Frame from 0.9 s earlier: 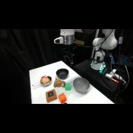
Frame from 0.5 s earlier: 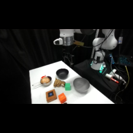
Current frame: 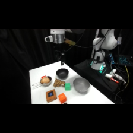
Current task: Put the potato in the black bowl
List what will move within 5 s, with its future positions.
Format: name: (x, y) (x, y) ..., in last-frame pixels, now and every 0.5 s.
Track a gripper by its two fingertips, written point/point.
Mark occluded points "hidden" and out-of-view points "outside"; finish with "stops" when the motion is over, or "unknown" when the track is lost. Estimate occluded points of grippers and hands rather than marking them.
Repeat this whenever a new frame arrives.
brown plush potato with red tag: (46, 80) (46, 80) (46, 80) (46, 80) (46, 81) (45, 81) (46, 75) (46, 70) (50, 68) (57, 69) (61, 70)
black robot gripper: (63, 65)/(58, 61) (53, 66)/(51, 62) (49, 73)/(48, 68) (46, 80)/(45, 75) (47, 83)/(46, 79) (46, 81)/(45, 79) (47, 76)/(46, 73) (48, 70)/(47, 67) (52, 67)/(51, 65) (58, 68)/(57, 66) (62, 69)/(62, 67)

